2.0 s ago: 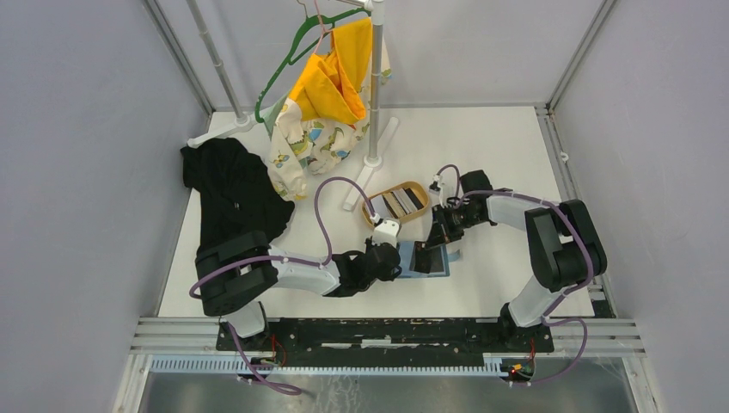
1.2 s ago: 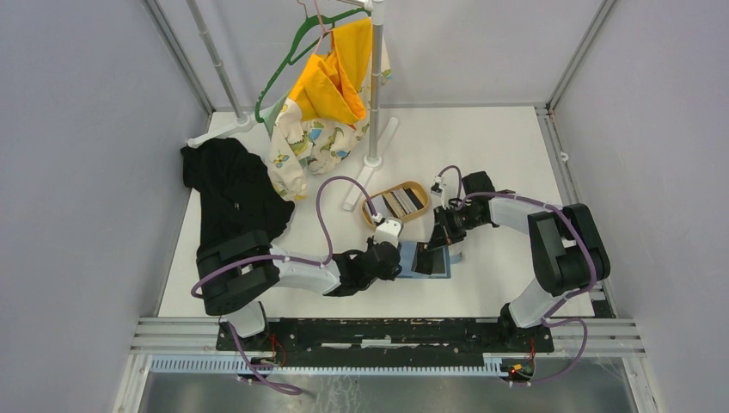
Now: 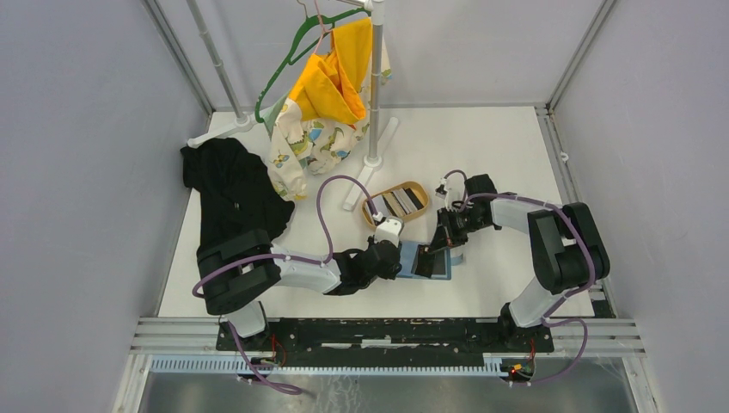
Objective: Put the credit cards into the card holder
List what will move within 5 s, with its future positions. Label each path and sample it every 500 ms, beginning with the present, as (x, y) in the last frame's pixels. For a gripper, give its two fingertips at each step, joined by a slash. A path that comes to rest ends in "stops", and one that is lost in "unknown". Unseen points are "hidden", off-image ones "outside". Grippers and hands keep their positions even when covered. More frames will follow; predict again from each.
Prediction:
robot's left gripper: (391, 257)/(398, 260) (392, 258)/(399, 261) (395, 253)/(409, 259) (440, 265)/(444, 266) (435, 261)/(441, 263) (426, 255)/(436, 259) (421, 252)/(432, 256) (414, 250)/(429, 255) (376, 247)/(403, 256) (370, 246)/(394, 255) (379, 254)/(393, 256)
robot's right gripper: (430, 251)/(430, 251) (426, 249)/(426, 249) (424, 247)/(425, 247) (424, 247)/(425, 247) (424, 247)/(425, 247) (422, 244)/(425, 244) (429, 235)/(432, 234) (440, 213)/(444, 210) (439, 233)/(445, 196) (434, 258)/(431, 224) (424, 255)/(423, 247)

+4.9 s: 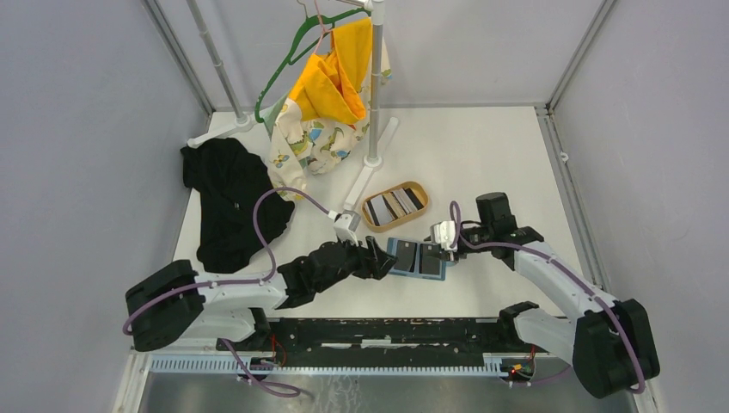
robot's right gripper: (425, 254)/(424, 241) (421, 254)/(421, 252) (415, 252)/(415, 252) (416, 254)/(416, 254) (413, 255)/(413, 255) (411, 256)/(411, 256) (411, 256)/(411, 256) (411, 256)/(411, 256) (410, 258)/(410, 258) stops

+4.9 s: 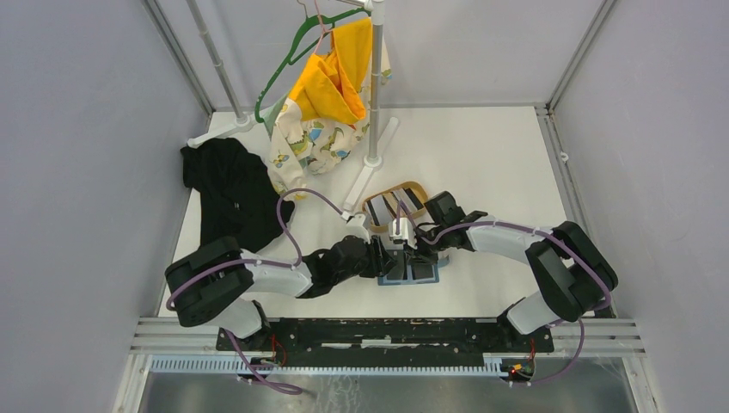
robot's left gripper: (385, 261)/(396, 261) (385, 261)/(399, 262) (382, 262)/(397, 263) (384, 263)/(399, 264) (389, 264)/(402, 265) (390, 264)/(404, 265) (396, 261)/(411, 263) (405, 262)/(421, 264) (415, 266)/(432, 269) (408, 248)/(426, 255) (367, 203)/(396, 210)
robot's right gripper: (406, 262)/(406, 262) (406, 263)/(406, 263) (406, 263)/(406, 263) (406, 263)/(406, 263) (406, 264)/(406, 264) (406, 266)/(405, 264) (411, 258)/(411, 255) (421, 247)/(421, 244) (424, 243)/(425, 240) (429, 236)/(430, 231) (405, 181)/(410, 164)

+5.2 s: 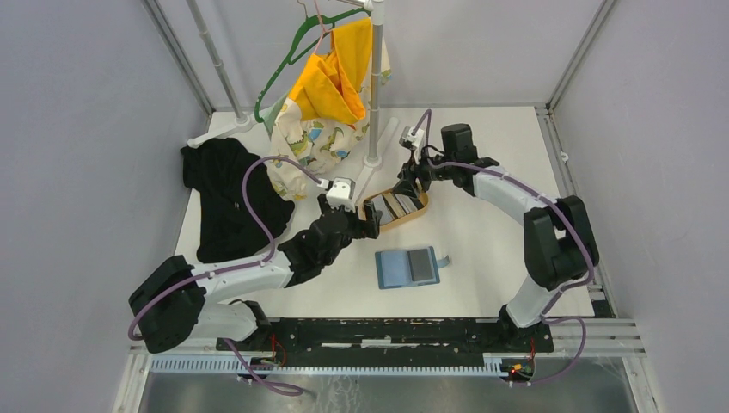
oval wooden tray of cards: (395, 206) (395, 206) (395, 207) (395, 208) (393, 209) (388, 214) (386, 216) stops
light grey credit card: (402, 204) (402, 204) (402, 204) (402, 205) (399, 207) (395, 211) (393, 214) stops
robot's left gripper: (351, 207)/(379, 211) (348, 209)/(376, 214) (348, 209)/(376, 213) (348, 209)/(376, 213) (348, 209)/(376, 213) (349, 209)/(376, 213) (354, 213)/(369, 215) (354, 219)/(366, 219) stops
robot's right gripper: (393, 189)/(399, 176) (394, 191)/(404, 183) (395, 196)/(408, 189) (395, 200)/(408, 193) (393, 199)/(402, 195) (390, 204)/(396, 202) (388, 206)/(394, 205) (384, 209)/(393, 205) (382, 212)/(391, 206) stops

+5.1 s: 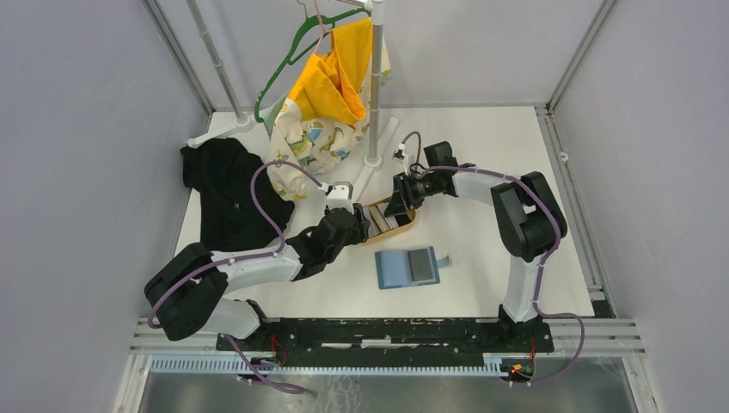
robot's right gripper: (385, 214)/(391, 210) (386, 209)/(393, 202) (384, 216)/(391, 210) (382, 215)/(388, 211) (383, 214)/(386, 212) (382, 217)/(387, 213) (381, 218)/(387, 215) (378, 219)/(383, 216) (378, 222)/(383, 218) (372, 225)/(378, 222) (368, 227)/(374, 224)

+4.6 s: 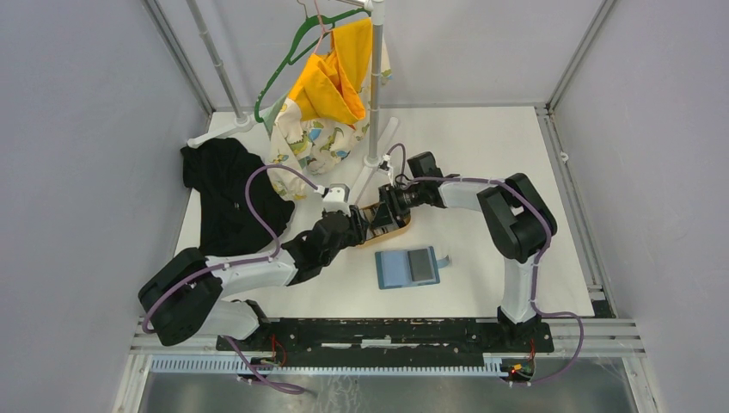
light grey credit card: (386, 219) (385, 219) (384, 218) (384, 217) (384, 214) (384, 213) (386, 205) (395, 212) (402, 232) (399, 240) (395, 244)
robot's left gripper: (355, 221)/(367, 222) (354, 222)/(365, 223) (353, 223)/(364, 223) (353, 223)/(364, 223) (353, 223)/(364, 224) (353, 223)/(364, 224) (354, 218)/(368, 219) (349, 227)/(367, 233) (374, 235)/(386, 250) (398, 250)/(403, 260) (398, 251)/(399, 254)
robot's right gripper: (371, 227)/(377, 224) (367, 228)/(373, 226) (368, 227)/(372, 226) (373, 223)/(376, 222) (379, 220)/(380, 219) (384, 217)/(384, 217) (389, 207)/(389, 207) (396, 193)/(396, 193) (410, 239)/(410, 239) (400, 248)/(400, 248) (400, 247)/(400, 247)

